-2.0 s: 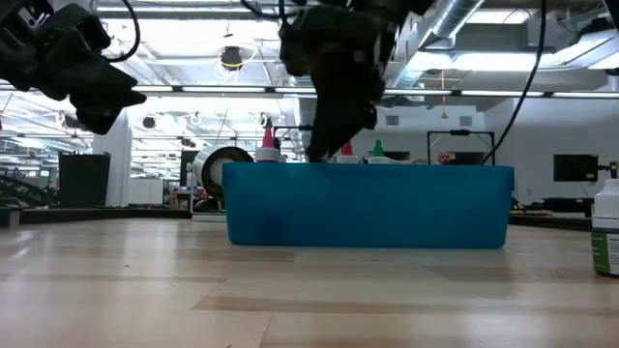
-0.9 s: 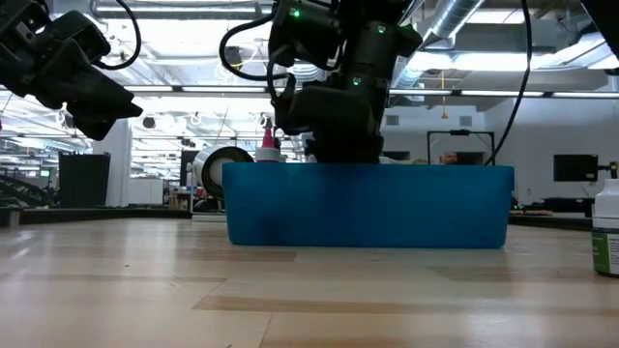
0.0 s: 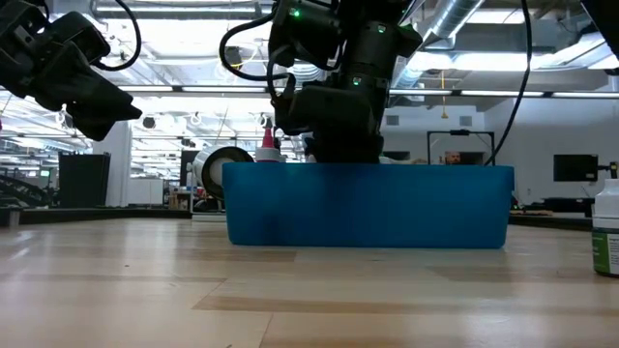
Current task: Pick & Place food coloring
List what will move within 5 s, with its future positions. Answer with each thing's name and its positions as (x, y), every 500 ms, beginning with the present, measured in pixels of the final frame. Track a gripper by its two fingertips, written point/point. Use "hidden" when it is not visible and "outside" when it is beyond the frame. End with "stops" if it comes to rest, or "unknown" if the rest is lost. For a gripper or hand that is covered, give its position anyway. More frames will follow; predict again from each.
robot's right gripper: (325, 220)/(330, 222) (326, 202)/(331, 207) (359, 166)/(362, 171) (400, 130)/(396, 135) (449, 106)/(444, 111) (589, 82)/(575, 93) outside outside outside outside outside

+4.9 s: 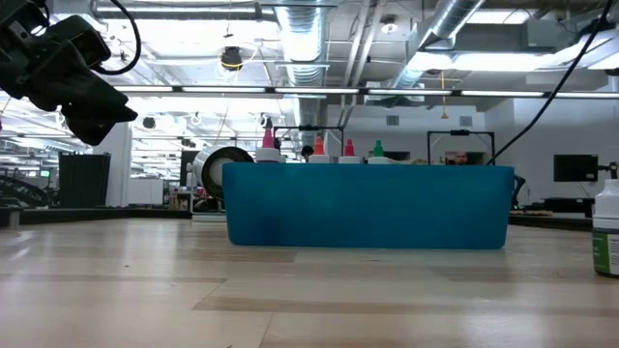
robot's right gripper: outside outside outside outside outside outside outside outside outside outside (460, 23)/(457, 35)

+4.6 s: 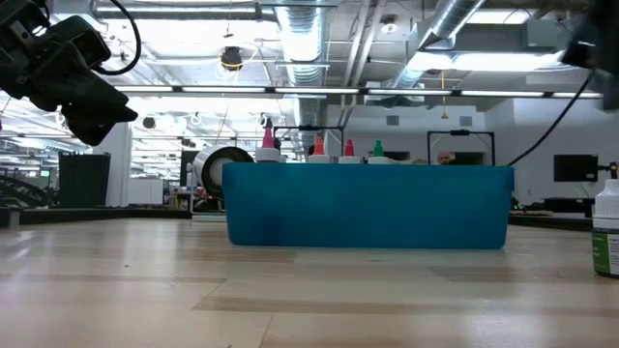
robot's left gripper: (135, 117)/(127, 104) (135, 117)/(127, 104) (135, 117)/(127, 104) (132, 115)/(121, 102) (124, 125)/(113, 113) (121, 132)/(110, 121) stops
robot's right gripper: (613, 79)/(603, 89) (442, 21)/(439, 32) (412, 48)/(411, 58) (366, 117)/(367, 122) (355, 187)/(356, 187) (347, 203)/(348, 202) (344, 203)/(347, 202) (344, 203)/(348, 203) (349, 170)/(353, 172) (415, 61)/(412, 71) outside

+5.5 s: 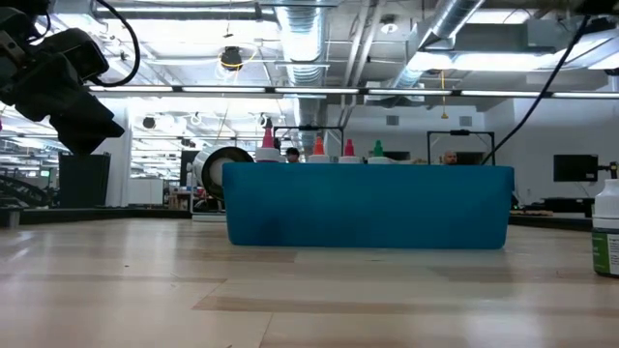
white bottle with green label: (611, 229) (611, 229) (611, 229) (611, 229) (611, 229) (611, 229) (611, 229) (611, 230) (604, 208) (551, 98) (446, 26)
robot's right gripper: outside outside outside outside/(614, 153) (610, 193)/(583, 200) outside/(600, 235) (616, 233)/(595, 234) (604, 234)/(597, 235) outside (540, 69)/(534, 88) (429, 8)/(428, 25)

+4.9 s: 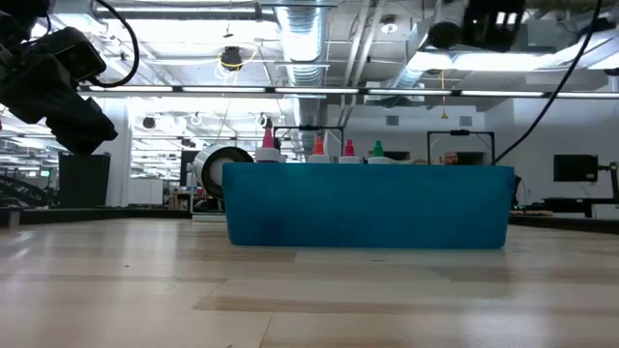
white bottle with green label: (449, 19) (435, 53) (420, 87) (406, 121) hidden hidden hidden hidden hidden hidden hidden
robot's left gripper: (114, 137)/(101, 124) (113, 138)/(101, 126) (109, 103)/(89, 90) (121, 80)/(102, 66) (121, 60)/(102, 45) (119, 64)/(100, 49) (116, 71)/(97, 57) (109, 73)/(88, 58) (108, 72)/(87, 58) stops
robot's right gripper: (446, 10)/(444, 28) (389, 42)/(391, 54) (397, 93)/(400, 99) (400, 125)/(404, 127) (395, 183)/(398, 184) (397, 201)/(400, 201) (395, 201)/(400, 201) (390, 200)/(395, 200) (388, 199)/(398, 200) (387, 190)/(398, 192) (370, 111)/(376, 113)

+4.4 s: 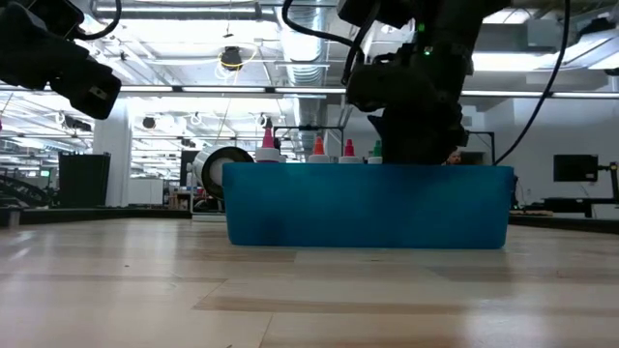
robot's left gripper: (108, 72)/(87, 58) (108, 72)/(87, 57) (104, 65)/(82, 49) (107, 59)/(85, 42) (109, 49)/(87, 31) (109, 50)/(87, 32) (108, 52)/(87, 34) (126, 61)/(110, 46) (133, 61)/(118, 48) (135, 50)/(120, 38) (139, 53)/(126, 42)
robot's right gripper: (389, 199)/(400, 200) (371, 129)/(378, 132) (392, 84)/(398, 82) (401, 36)/(405, 36) outside outside (494, 22)/(488, 36) (531, 32)/(523, 46) (520, 42)/(513, 56) (527, 70)/(515, 84) (528, 66)/(515, 81)

